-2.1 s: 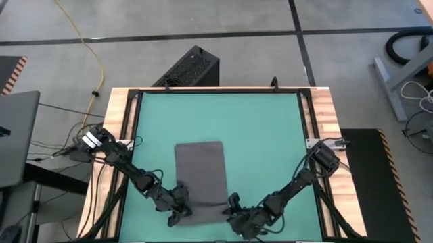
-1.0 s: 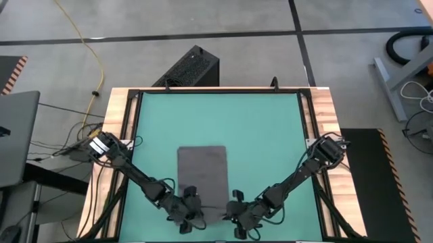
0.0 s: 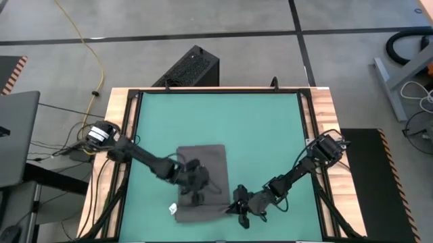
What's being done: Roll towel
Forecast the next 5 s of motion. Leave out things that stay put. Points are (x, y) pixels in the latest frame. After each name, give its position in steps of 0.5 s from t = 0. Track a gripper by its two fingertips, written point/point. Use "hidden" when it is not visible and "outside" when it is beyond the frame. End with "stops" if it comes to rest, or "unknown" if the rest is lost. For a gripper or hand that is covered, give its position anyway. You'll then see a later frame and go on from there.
gray towel: (202, 184) (202, 182) (202, 182) (202, 181) (202, 178) (203, 177) (198, 182) (194, 184) (192, 181) stops
robot's left gripper: (208, 185)/(208, 185) (205, 161)/(205, 161) (218, 152)/(218, 152) (220, 145)/(220, 145) (217, 135)/(217, 135) (212, 161)/(212, 161) (193, 189)/(193, 189) (193, 196)/(193, 196) (194, 211)/(194, 211) (193, 204)/(193, 204) (192, 198)/(192, 198)
robot's right gripper: (226, 213)/(226, 212) (226, 213)/(226, 212) (226, 212)/(226, 212) (224, 211)/(224, 211) (224, 211)/(224, 210) (223, 211)/(224, 211) (222, 211)/(222, 211) (221, 203)/(222, 202) (219, 196)/(219, 196) (217, 195)/(218, 193) (212, 173)/(212, 169)

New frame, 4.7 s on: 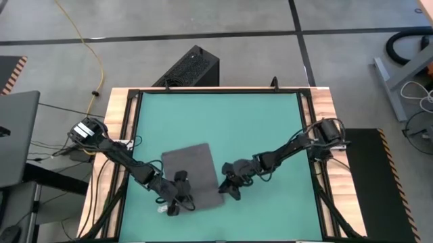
robot's left gripper: (192, 200)/(192, 200) (192, 198)/(192, 198) (188, 197)/(188, 197) (186, 194)/(186, 194) (188, 192)/(188, 192) (188, 194)/(188, 194) (190, 195)/(190, 195) (196, 195)/(196, 195) (182, 213)/(182, 213) (184, 205)/(182, 212) (174, 196)/(172, 207)
robot's right gripper: (218, 193)/(218, 189) (204, 161)/(205, 157) (206, 150)/(207, 148) (207, 151)/(208, 149) (216, 199)/(215, 195) (217, 202)/(213, 192) (214, 194)/(213, 193) (215, 203)/(215, 201) stops

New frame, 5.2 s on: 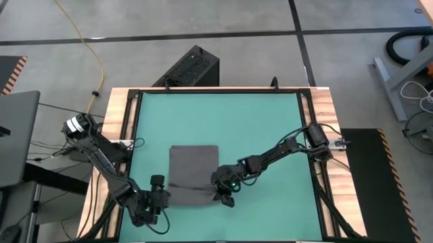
gray towel: (194, 176) (195, 175) (188, 178) (184, 183) (182, 187) (181, 189) (179, 189) (176, 190) (175, 192) (177, 198) (174, 197)
robot's left gripper: (171, 196)/(169, 207) (172, 193)/(171, 203) (165, 203)/(165, 204) (161, 205)/(161, 207) (161, 209)/(161, 210) (161, 210)/(162, 211) (162, 209)/(162, 210) (158, 212)/(158, 214) (150, 210)/(150, 213) (162, 187)/(162, 189) (179, 179)/(179, 179)
robot's right gripper: (214, 200)/(213, 198) (213, 199)/(213, 197) (212, 198)/(212, 196) (208, 195)/(208, 193) (212, 198)/(211, 191) (209, 211)/(206, 199) (204, 212)/(202, 201) (201, 205)/(201, 204) (202, 206)/(202, 206) (201, 212)/(201, 212) (197, 210)/(197, 209)

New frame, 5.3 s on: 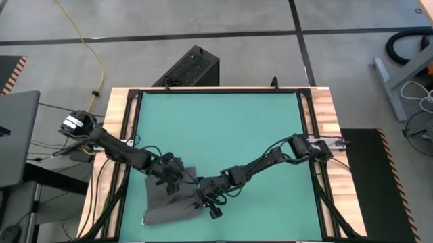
gray towel: (173, 196) (170, 191) (170, 190) (170, 188) (171, 188) (171, 191) (171, 191) (171, 189) (173, 186) stops
robot's left gripper: (182, 177)/(182, 177) (183, 173)/(183, 173) (187, 177)/(187, 182) (174, 194)/(174, 200) (171, 202)/(171, 208) (170, 204)/(170, 210) (170, 206)/(170, 212) (167, 201)/(167, 207) (168, 196)/(169, 202) stops
robot's right gripper: (195, 208)/(195, 207) (194, 199)/(193, 198) (195, 199)/(195, 198) (195, 196)/(195, 195) (194, 193)/(194, 192) (193, 187)/(192, 182) (178, 172)/(178, 169) (191, 163)/(191, 162) (195, 166)/(195, 165) (201, 175)/(201, 169) (202, 208)/(198, 196)

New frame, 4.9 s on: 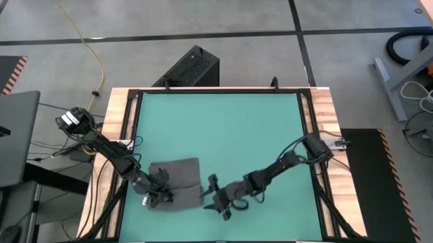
robot's left gripper: (171, 197)/(171, 201) (170, 198)/(170, 202) (167, 189)/(167, 193) (171, 181)/(171, 185) (175, 195)/(174, 202) (167, 199)/(167, 206) (164, 196)/(164, 200) (162, 211)/(162, 211) (158, 204)/(158, 204) stops
robot's right gripper: (203, 206)/(199, 195) (197, 202)/(193, 191) (198, 196)/(198, 195) (202, 200)/(201, 198) (200, 191)/(200, 190) (200, 192)/(200, 191) (201, 192)/(200, 191) (203, 197)/(203, 196) (204, 194)/(203, 191) (201, 207)/(199, 202) (199, 208)/(194, 196)

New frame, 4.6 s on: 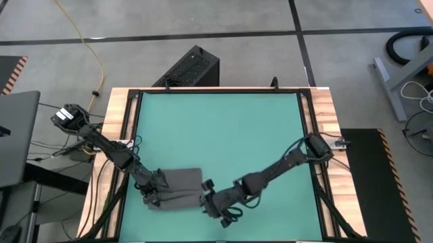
gray towel: (176, 189) (176, 189) (175, 189) (176, 187) (179, 180) (179, 180) (179, 180) (178, 178) (178, 176) stops
robot's left gripper: (159, 205)/(159, 205) (159, 205)/(159, 205) (158, 206)/(158, 207) (160, 203)/(160, 204) (173, 188)/(173, 188) (172, 186)/(172, 186) (172, 186)/(172, 186) (176, 187)/(176, 187) (171, 179)/(171, 179) (164, 177)/(164, 177) (164, 166)/(164, 166)
robot's right gripper: (202, 210)/(199, 205) (196, 202)/(193, 190) (195, 193)/(195, 192) (194, 190)/(194, 190) (196, 180)/(196, 179) (196, 185)/(197, 181) (199, 183)/(197, 175) (192, 182)/(191, 174) (195, 169)/(195, 164) (192, 166)/(192, 162) (196, 198)/(195, 193)

